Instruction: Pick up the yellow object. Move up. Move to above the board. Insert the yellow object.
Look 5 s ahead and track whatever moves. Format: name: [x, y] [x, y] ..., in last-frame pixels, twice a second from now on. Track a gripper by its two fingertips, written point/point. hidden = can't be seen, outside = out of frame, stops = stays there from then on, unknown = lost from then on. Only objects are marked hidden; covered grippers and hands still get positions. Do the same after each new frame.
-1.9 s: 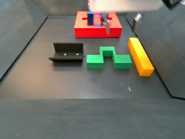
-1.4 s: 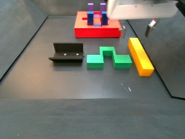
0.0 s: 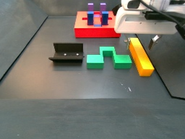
long yellow block: [140, 56] [140, 56] [140, 56] [140, 56] [138, 56] [137, 56] [137, 56] [137, 56] [143, 42] [161, 14] hidden
gripper: [127, 48]/[149, 48] [126, 52]/[146, 53] [125, 54]/[145, 55] [125, 56]/[144, 57] [129, 57]/[141, 57] [130, 57]/[139, 57] [131, 57]/[139, 58] [130, 57]/[139, 57] [133, 47]/[143, 48] [145, 12]/[157, 13] outside

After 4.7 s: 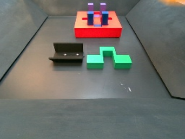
long yellow block: [171, 1] hidden hidden hidden hidden hidden hidden [95, 2] [97, 5] [99, 6] [98, 6]
gripper: outside outside outside outside outside outside outside [89, 3]/[96, 4] [92, 6]/[99, 6] [94, 7]/[101, 7] [93, 8]/[100, 8]

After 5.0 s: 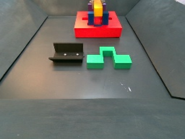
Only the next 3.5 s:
long yellow block: [98, 6] [98, 8] [98, 11] [98, 13] [98, 16] stops
gripper: [93, 8]/[100, 8] [93, 10]/[100, 10] [94, 13]/[100, 12] [94, 15]/[100, 15] [94, 18]/[100, 17] stops

